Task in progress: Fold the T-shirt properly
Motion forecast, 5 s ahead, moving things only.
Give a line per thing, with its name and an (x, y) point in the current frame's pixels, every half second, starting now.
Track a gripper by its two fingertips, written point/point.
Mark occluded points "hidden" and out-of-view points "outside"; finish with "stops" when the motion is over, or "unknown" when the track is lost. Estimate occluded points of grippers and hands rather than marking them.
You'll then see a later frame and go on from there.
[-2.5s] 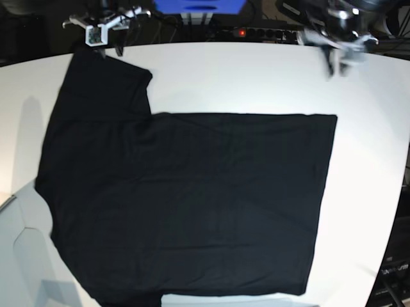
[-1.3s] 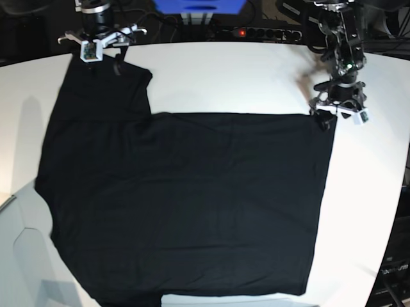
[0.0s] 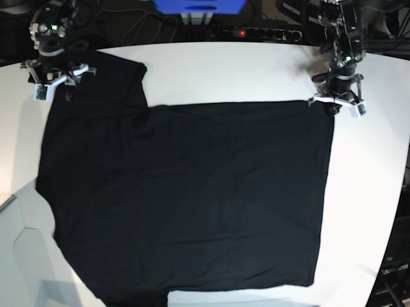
black T-shirt: (178, 185) (178, 185) (178, 182) (184, 191) (187, 209) (186, 220) stops
robot's left gripper: (332, 113)/(332, 113) (332, 112)/(332, 112) (336, 110)/(336, 110) (346, 130)/(345, 131) (350, 164)/(349, 164) (344, 185)/(343, 186) (336, 191)/(336, 192) (335, 192)/(331, 195) (341, 169)/(324, 180) (337, 165)/(324, 174) (331, 169)/(330, 170)
robot's right gripper: (74, 99)/(55, 97) (75, 86)/(57, 84) (68, 87)/(67, 87) (59, 127)/(58, 127) (53, 178)/(53, 178) (68, 216)/(67, 216) (81, 221)/(80, 221) (84, 223)/(76, 222) (83, 213)/(62, 213) (49, 184)/(33, 181) (56, 171)/(42, 167)

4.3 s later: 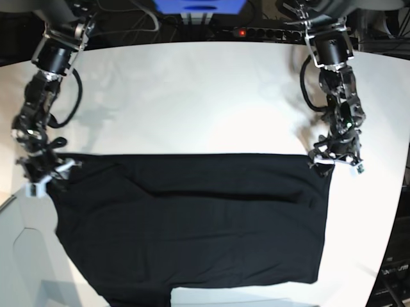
black T-shirt: (186, 221) (186, 221) (183, 216) (179, 210) (180, 214) (180, 183) (180, 159) (181, 143) stops
robot's left gripper: (338, 163)/(322, 174) (331, 169)/(330, 170) (331, 166)/(330, 166) (337, 173)/(336, 173) (345, 183)/(344, 184) (347, 139)/(346, 140) (346, 98)/(344, 98) (342, 81)/(341, 81) (371, 83)/(352, 94) (369, 172)/(350, 185) (350, 202)/(331, 214)
robot's right gripper: (70, 190)/(53, 189) (56, 169)/(41, 165) (46, 167)/(44, 166) (29, 178)/(27, 177) (27, 212)/(25, 211) (27, 139)/(25, 139) (38, 88)/(36, 88) (42, 82)/(40, 82) (35, 90)/(14, 91) (68, 198)/(47, 200) (72, 220)/(55, 216)

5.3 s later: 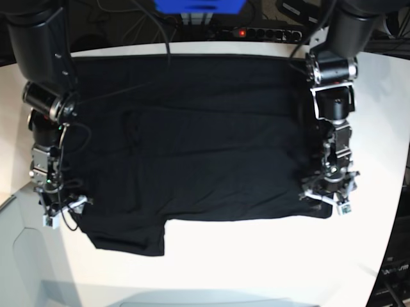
black T-shirt: (179, 142) (179, 142) (179, 142) (179, 140) (180, 129) (180, 108) stops
robot's left gripper: (338, 200)/(318, 208) (332, 204)/(314, 210) (322, 203)/(321, 204) (330, 207)/(328, 208) (341, 188)/(340, 188) (345, 153)/(344, 154) (340, 134)/(336, 135) (363, 140)/(343, 150) (346, 150)/(335, 155) (350, 155)/(350, 155) (354, 153)/(354, 153)
robot's right gripper: (81, 217)/(64, 213) (87, 215)/(70, 210) (78, 211)/(76, 211) (72, 217)/(70, 217) (59, 193)/(57, 193) (50, 144)/(49, 144) (57, 136)/(54, 136) (62, 149)/(45, 149) (63, 148)/(45, 148) (59, 167)/(40, 168) (80, 176)/(61, 178)

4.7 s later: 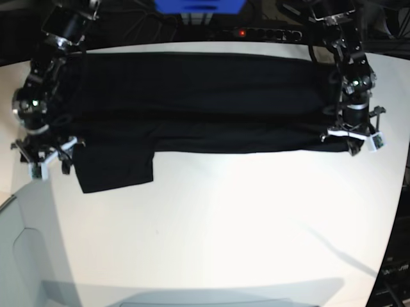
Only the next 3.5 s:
robot's left gripper: (356, 154)/(355, 154) (354, 151)/(353, 151) (354, 151)/(354, 151) (357, 154)/(356, 154) (357, 143)/(356, 143) (355, 129)/(355, 129) (349, 111)/(348, 111) (352, 95)/(341, 99)
robot's right gripper: (69, 173)/(49, 173) (85, 167)/(67, 171) (87, 167)/(85, 168) (72, 180)/(71, 180) (58, 124)/(57, 124) (51, 89)/(50, 89) (53, 86)/(52, 86) (60, 77)/(44, 79)

